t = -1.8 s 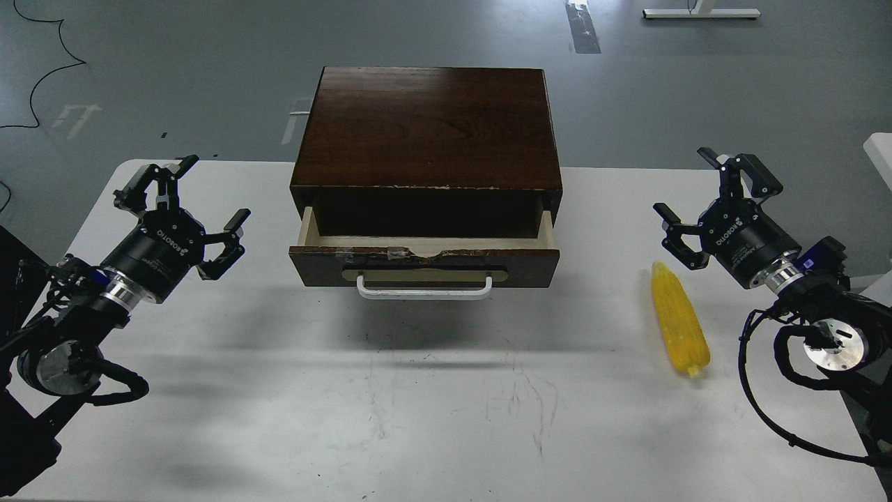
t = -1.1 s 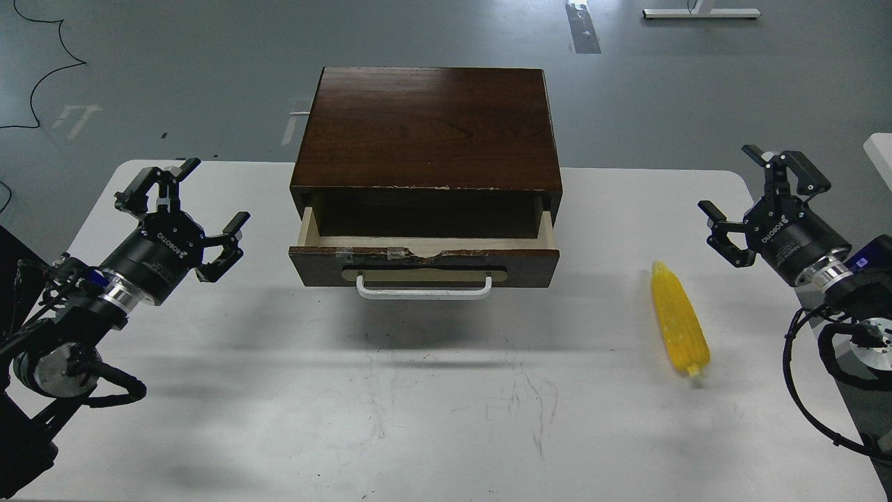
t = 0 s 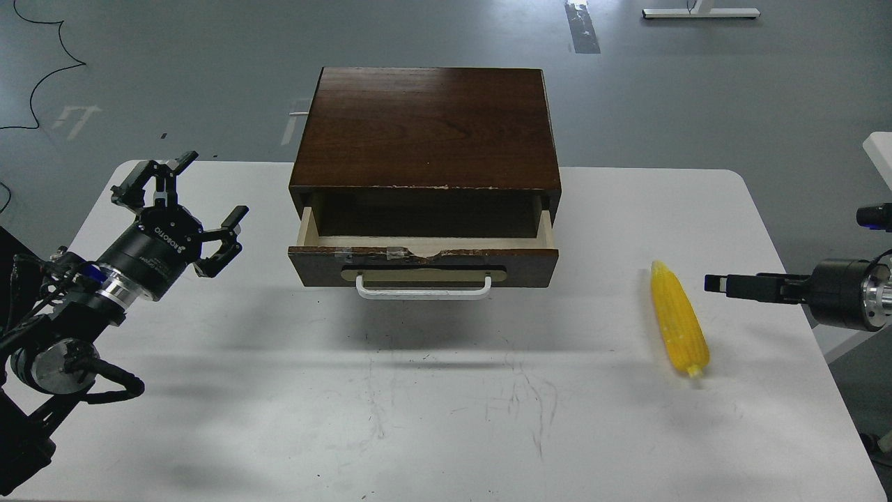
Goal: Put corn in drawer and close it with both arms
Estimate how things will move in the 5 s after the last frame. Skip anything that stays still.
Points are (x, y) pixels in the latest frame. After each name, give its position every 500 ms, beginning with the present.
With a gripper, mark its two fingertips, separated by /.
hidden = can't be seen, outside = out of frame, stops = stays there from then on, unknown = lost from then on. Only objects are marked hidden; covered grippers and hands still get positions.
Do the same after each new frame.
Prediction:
yellow corn cob: (680, 319) (680, 319) (682, 305) (684, 286) (687, 227) (558, 126) (452, 151) (439, 190) (440, 224) hidden hidden
robot's left gripper: (184, 151)/(235, 200) (179, 149)/(230, 198) (180, 149)/(231, 199) (181, 150)/(231, 199) (181, 149)/(232, 198) (180, 147)/(231, 196) (174, 144)/(225, 194) (168, 140)/(221, 190) (168, 141)/(221, 191) (166, 140)/(219, 189) (143, 130)/(197, 181)
robot's right gripper: (706, 288)/(746, 290) (684, 308)/(722, 309) (667, 321)/(696, 321) (680, 324)/(681, 324) (691, 206)/(691, 206) (549, 90)/(549, 90) (454, 174)/(454, 174) (459, 212)/(461, 192) (459, 232)/(467, 176) (455, 175)/(481, 115) (599, 23)/(613, 68)

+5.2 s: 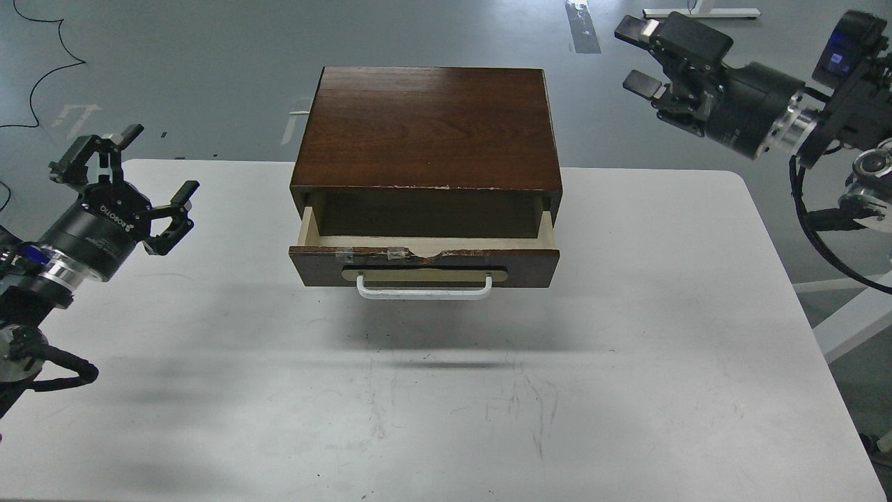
robot's left gripper: (97, 109)/(159, 161) (88, 15)/(146, 84) (359, 198)/(345, 197) (430, 336)/(430, 336) (412, 332)/(412, 332) (407, 308)/(407, 308) (405, 306)/(405, 306) (407, 303)/(407, 303) (407, 299)/(407, 299) (403, 298)/(403, 298) (400, 290)/(400, 290)
robot's right gripper: (644, 49)/(641, 101) (721, 136)/(695, 189) (723, 153)/(697, 205) (722, 167)/(697, 219) (722, 169)/(697, 220) (722, 169)/(697, 220) (722, 169)/(697, 220) (721, 175)/(697, 226) stops

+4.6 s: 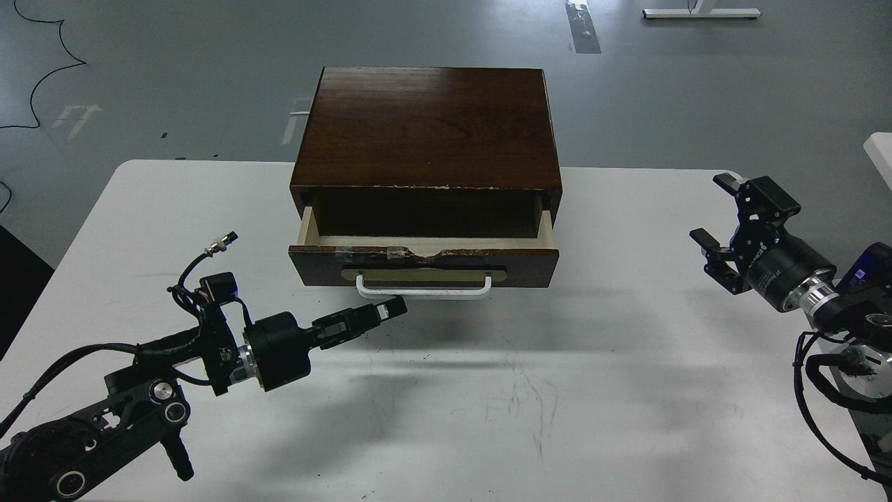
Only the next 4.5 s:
wooden drawer with white handle: (425, 248) (424, 242) (422, 237) (423, 232) (424, 228) (425, 223) (425, 220) stops
robot's left gripper: (403, 298)/(403, 298) (399, 288)/(399, 288) (391, 279)/(391, 279) (385, 270)/(385, 270) (389, 262)/(389, 262) (392, 254)/(392, 254) (389, 243)/(389, 243) (389, 241)/(389, 241) (387, 239)/(387, 239) (392, 260)/(391, 261)

